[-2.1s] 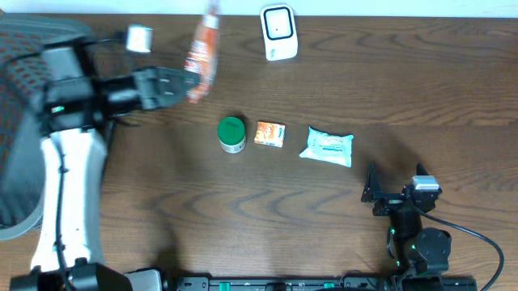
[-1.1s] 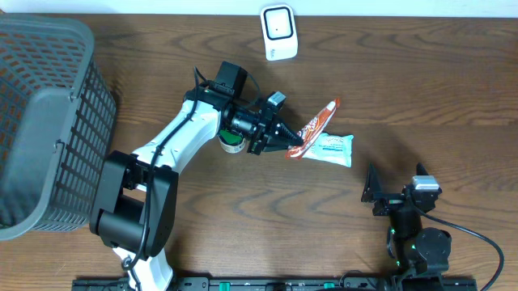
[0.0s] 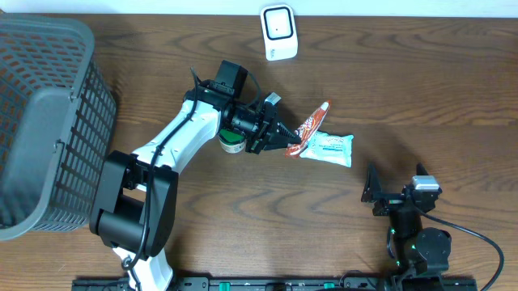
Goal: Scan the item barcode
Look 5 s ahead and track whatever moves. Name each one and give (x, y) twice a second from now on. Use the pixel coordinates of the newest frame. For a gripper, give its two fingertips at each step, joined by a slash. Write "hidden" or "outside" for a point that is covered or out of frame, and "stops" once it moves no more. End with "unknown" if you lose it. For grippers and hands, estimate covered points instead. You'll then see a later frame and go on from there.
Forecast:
orange candy bar: (309, 129) (308, 129) (308, 130) (307, 133) (308, 135) (311, 129) (301, 141) (308, 129) stops
robot's left gripper: (299, 143)/(299, 142) (299, 143)/(299, 142) (298, 143)/(299, 142) (299, 143)/(300, 142) (301, 145)/(302, 144) (301, 142)/(301, 142) (286, 154)/(287, 155) (292, 143)/(293, 143) (295, 144)/(296, 144) (293, 142)/(294, 143) (290, 144)/(292, 145)
robot's right gripper: (373, 165)/(416, 165) (373, 165)/(416, 165) (375, 162)/(407, 171) (357, 161)/(382, 181) (344, 146)/(366, 163) (343, 132)/(352, 152) (329, 125)/(338, 152) (334, 126)/(343, 154) (328, 114)/(334, 141) (312, 116)/(316, 135) (314, 111)/(317, 128)

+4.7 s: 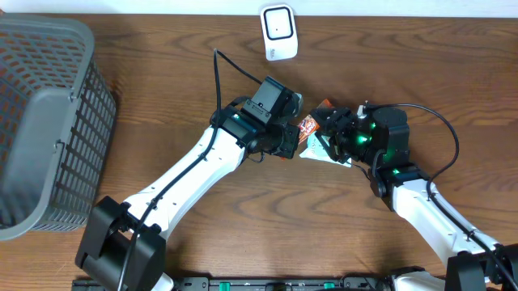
orange candy bar: (308, 127) (307, 129) (309, 128) (317, 107) (325, 87) (333, 66) (306, 20) (288, 11) (296, 23) (349, 20) (456, 70)
robot's left gripper: (291, 143)/(293, 143) (290, 144)/(292, 145) (290, 144)/(292, 145) (264, 132)/(298, 142) (233, 97)/(278, 107) (221, 97)/(268, 106) (217, 105)/(263, 114) (215, 109)/(261, 118) stops
robot's right gripper: (312, 112)/(316, 130) (310, 111)/(314, 129) (309, 118)/(310, 124) (314, 113)/(314, 113) (329, 94)/(329, 94) (346, 57)/(346, 57) (313, 3)/(313, 3) (298, 3)/(298, 3) (297, 13)/(297, 13) (355, 5)/(355, 5) (474, 45)/(474, 45)

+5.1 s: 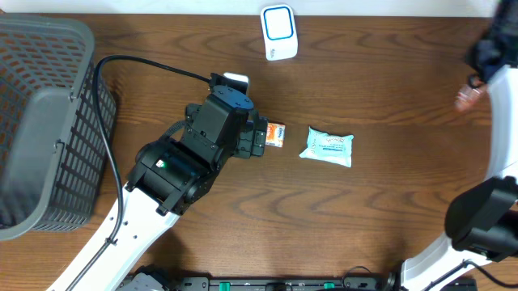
orange candy bar: (480, 82) (512, 146) (505, 151) (499, 156) (495, 160) stops
light teal wipes pack: (328, 147) (328, 147) (328, 147) (328, 147) (328, 148) (326, 151) (325, 154) (328, 164) (325, 166) (317, 153) (317, 149)
robot's right gripper: (496, 62)/(496, 62) outside (507, 104)/outside (437, 67)/(466, 86) (331, 136)/(357, 137) (330, 148)/(349, 146) (337, 155)/(337, 155) (338, 174)/(338, 174) (334, 174)/(334, 174) (328, 161)/(328, 161) (330, 144)/(330, 144)

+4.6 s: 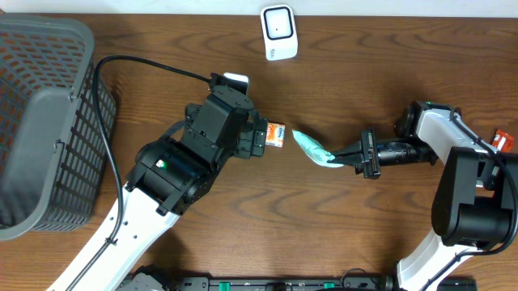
light teal wipes pack: (316, 150) (317, 148) (319, 147) (321, 146) (321, 146) (321, 146) (323, 148) stops
robot's right gripper: (328, 159)/(328, 159) (334, 137)/(334, 137) (338, 136)/(338, 136) (332, 156)/(348, 160) (325, 137)/(352, 125) (313, 150)/(331, 129) (321, 154)/(330, 142) (314, 158)/(336, 135) (318, 149)/(343, 125) (319, 144)/(338, 122) (329, 131)/(329, 131)

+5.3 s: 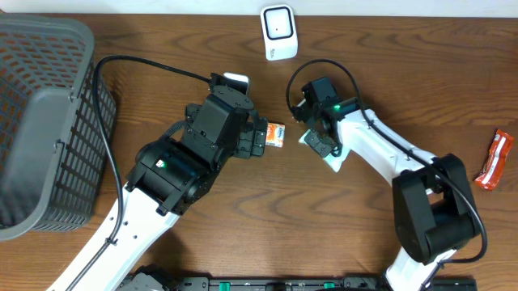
light teal wipes pack: (325, 146) (311, 161) (305, 167) (305, 167) (307, 168) (303, 172) (297, 176) (297, 175) (310, 146) (293, 110) (291, 109)
robot's left gripper: (213, 112)/(259, 122) (213, 112)/(259, 121) (213, 112)/(259, 122) (213, 112)/(259, 122) (213, 112)/(259, 122) (201, 121)/(247, 130) (188, 121)/(235, 130) (186, 127)/(233, 132) (181, 141)/(227, 139) (185, 144)/(231, 141) (184, 146)/(230, 143)
robot's right gripper: (324, 138)/(324, 138) (309, 155)/(309, 155) (302, 149)/(323, 145) (293, 165)/(325, 150) (300, 174)/(322, 162) (310, 167)/(311, 166) (289, 196)/(290, 196) (293, 177)/(294, 178) (307, 159)/(308, 161) (284, 108)/(284, 109) (283, 96)/(283, 96)

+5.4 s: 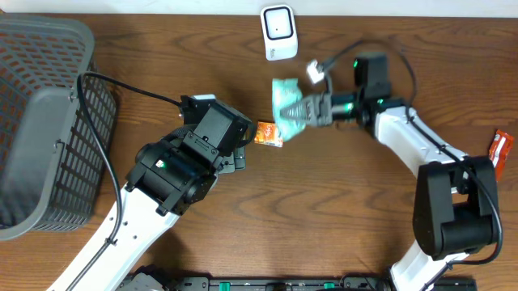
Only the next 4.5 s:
light teal wipes pack: (289, 108) (300, 124) (311, 139) (323, 141) (330, 140) (329, 136) (331, 135) (340, 128) (341, 125) (344, 131)
robot's left gripper: (184, 146)/(230, 143) (184, 146)/(230, 143) (184, 146)/(230, 143) (183, 146)/(230, 143) (184, 146)/(230, 142) (159, 142)/(207, 133) (126, 155)/(177, 140) (123, 159)/(174, 144) stops
robot's right gripper: (282, 114)/(282, 114) (298, 139)/(327, 138) (316, 111)/(316, 111) (313, 145)/(313, 145) (302, 136)/(327, 125) (305, 142)/(325, 127) (317, 143)/(336, 127) (335, 140)/(335, 140) (327, 145)/(339, 136) (329, 136)/(354, 124)

